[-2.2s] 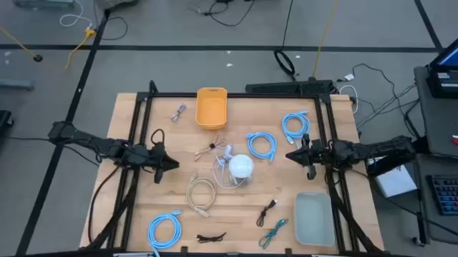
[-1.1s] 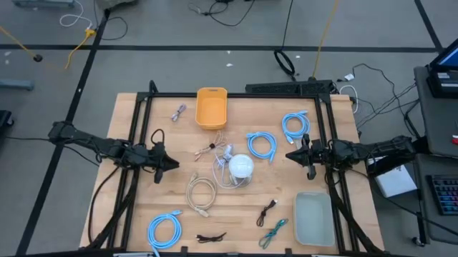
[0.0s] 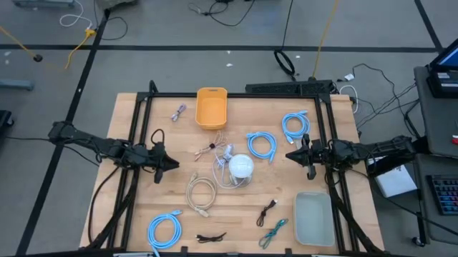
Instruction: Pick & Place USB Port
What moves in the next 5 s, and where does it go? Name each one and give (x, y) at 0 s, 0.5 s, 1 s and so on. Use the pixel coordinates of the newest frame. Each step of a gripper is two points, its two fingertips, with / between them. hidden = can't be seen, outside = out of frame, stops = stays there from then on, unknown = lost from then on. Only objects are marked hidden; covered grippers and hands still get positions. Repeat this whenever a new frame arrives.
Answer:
robot's left gripper: (179, 165)/(179, 167) (179, 165)/(179, 167) (178, 149)/(178, 152) (175, 141)/(176, 144) (175, 138)/(176, 141) (177, 136)/(178, 139) (177, 136)/(179, 139) (177, 128)/(176, 128) (167, 113)/(165, 114) (189, 160)/(186, 163) (179, 134)/(181, 137)
robot's right gripper: (285, 157)/(285, 157) (285, 157)/(285, 157) (287, 146)/(287, 146) (289, 141)/(289, 141) (292, 137)/(292, 137) (299, 128)/(299, 128) stops

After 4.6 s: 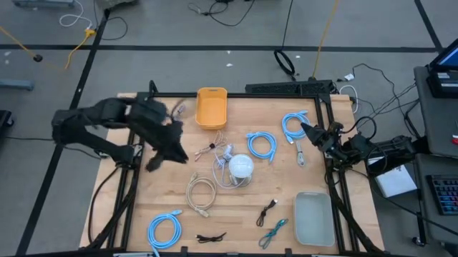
small gray bundled USB cable: (179, 113) (179, 113) hidden hidden (179, 113) (178, 112) (183, 109) (205, 97) (210, 106) (215, 112) (215, 111)
robot's left gripper: (186, 156)/(185, 160) (183, 136)/(185, 139) (175, 115)/(180, 117) (173, 114)/(182, 118) (176, 113)/(181, 115) (175, 113)/(178, 114) (175, 106)/(175, 106) (211, 108)/(211, 108) (209, 109)/(210, 109) (214, 103)/(217, 103) (211, 125)/(214, 129)
robot's right gripper: (298, 127)/(298, 127) (298, 127)/(298, 127) (300, 126)/(300, 123) (292, 126)/(292, 117) (297, 127)/(294, 118) (300, 126)/(296, 117) (293, 130)/(291, 120) (279, 132)/(280, 122) (280, 135)/(281, 125) (278, 137)/(279, 127) (279, 139)/(285, 131)

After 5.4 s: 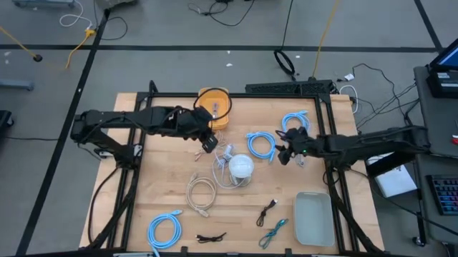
coiled blue cable: (262, 146) (262, 147) (263, 148) (270, 146) (278, 145) (263, 185) (258, 185) (253, 183) (255, 191) (257, 198) (262, 201)
robot's left gripper: (211, 129)/(214, 133) (211, 132)/(215, 135) (211, 132)/(215, 136) (211, 129)/(214, 133) (211, 128)/(215, 132) (238, 148)/(239, 149) (241, 163)/(242, 164) (246, 170)/(247, 170) (246, 174)/(246, 174) (245, 188)/(245, 188) (255, 189)/(255, 189)
robot's right gripper: (274, 145)/(279, 138) (270, 144)/(276, 137) (268, 146)/(269, 144) (267, 136)/(267, 136) (288, 138)/(288, 138) (275, 175)/(275, 175) (269, 170)/(269, 170) (264, 169)/(264, 168) (260, 171)/(261, 170) (293, 188)/(296, 182) (288, 196)/(291, 191)

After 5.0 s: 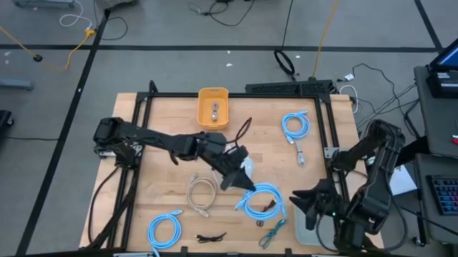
coiled blue cable: (262, 201) (263, 199) (263, 195) (261, 193) (257, 192) (252, 187) (249, 186) (247, 190) (244, 192) stops
robot's left gripper: (255, 189)/(255, 189) (257, 185)/(257, 186) (258, 182)/(258, 182) (251, 181)/(251, 182) (247, 179)/(247, 179) (242, 167)/(242, 167) (241, 179)/(241, 180) (242, 175)/(241, 176) (241, 180)/(241, 180) (239, 187)/(239, 188) (240, 180)/(240, 181)
robot's right gripper: (288, 196)/(291, 191) (274, 196)/(277, 190) (262, 189)/(263, 188) (267, 190)/(267, 185) (271, 189)/(271, 186) (274, 185)/(274, 180) (270, 184)/(271, 178) (268, 190)/(268, 185) (263, 190)/(264, 180) (264, 186)/(264, 177) (263, 191)/(263, 181)

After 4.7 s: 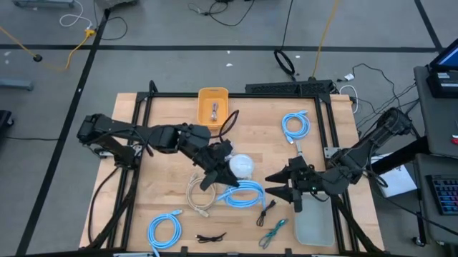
coiled blue cable: (243, 194) (244, 192) (246, 187) (247, 186) (246, 187) (255, 191) (283, 206) (309, 210) (317, 217) (327, 223) (331, 225)
robot's left gripper: (239, 184)/(239, 185) (240, 181)/(239, 181) (242, 178)/(242, 178) (242, 176)/(242, 176) (242, 175)/(242, 176) (236, 155)/(237, 160) (225, 141)/(227, 145) (231, 152)/(233, 157) (240, 169)/(241, 174) (257, 173)/(256, 177) (259, 173)/(259, 178)
robot's right gripper: (265, 188)/(265, 179) (260, 192)/(261, 182) (259, 189)/(260, 180) (255, 186)/(255, 185) (254, 185)/(254, 184) (260, 195)/(260, 194) (292, 206)/(293, 206) (315, 216)/(317, 215) (323, 221)/(325, 221) (337, 223)/(338, 222) (339, 225)/(340, 224)

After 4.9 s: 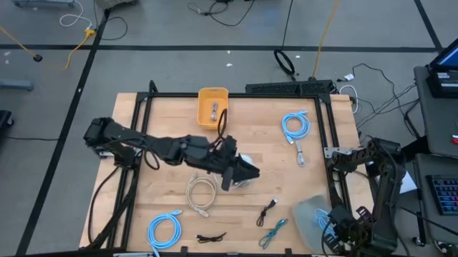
robot's left gripper: (259, 172)/(260, 176) (257, 176)/(258, 180) (257, 176)/(258, 181) (257, 177)/(258, 181) (256, 178)/(257, 182) (252, 173)/(254, 177) (248, 161)/(250, 165) (245, 162)/(245, 167) (237, 160)/(237, 166) stops
robot's right gripper: (339, 226)/(341, 225) (339, 224)/(341, 223) (336, 226)/(338, 225) (334, 226)/(338, 222) (329, 219)/(332, 214) (318, 195)/(322, 190) (307, 169)/(311, 166) (295, 163)/(299, 161) (298, 156)/(303, 154) (294, 156)/(299, 154) (298, 156)/(298, 156)

